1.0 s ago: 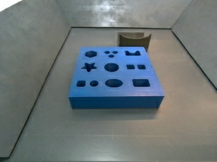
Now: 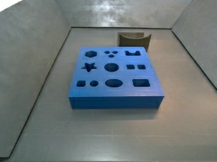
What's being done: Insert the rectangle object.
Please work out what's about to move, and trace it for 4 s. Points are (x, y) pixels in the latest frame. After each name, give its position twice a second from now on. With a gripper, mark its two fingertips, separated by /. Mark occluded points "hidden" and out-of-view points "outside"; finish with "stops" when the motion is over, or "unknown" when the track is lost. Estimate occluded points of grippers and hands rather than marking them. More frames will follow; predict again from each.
light blue rectangular block: hidden hidden hidden (126, 11) (139, 31) (141, 55) (139, 66) (137, 72) (135, 79)
blue board with shaped holes: (115, 76) (115, 76) (115, 76) (115, 76) (115, 76) (115, 76) (114, 76) (111, 76) (109, 77)
robot gripper: outside outside outside (137, 7)/(126, 1) (148, 31)/(138, 22) (146, 58)/(140, 48) (143, 69)/(138, 59) (140, 76)/(137, 65) (137, 83)/(135, 72)

